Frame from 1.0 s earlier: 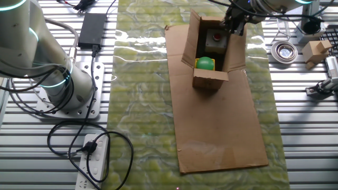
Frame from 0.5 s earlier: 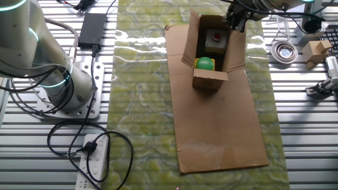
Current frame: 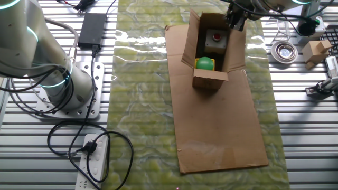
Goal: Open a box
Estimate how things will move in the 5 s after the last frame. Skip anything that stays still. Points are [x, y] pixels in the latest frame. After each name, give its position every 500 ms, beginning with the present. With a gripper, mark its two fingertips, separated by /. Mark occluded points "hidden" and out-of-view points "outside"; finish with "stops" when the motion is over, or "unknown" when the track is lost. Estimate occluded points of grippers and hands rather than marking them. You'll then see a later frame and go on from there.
gripper: [226, 18]/[226, 18] [226, 12]/[226, 12] [224, 11]/[224, 11] [222, 10]/[222, 10] [222, 11]/[222, 11] [222, 12]/[222, 12] [223, 12]/[223, 12] [221, 11]/[221, 11] [218, 16]/[218, 16] [217, 20]/[217, 20] [217, 16]/[217, 16]

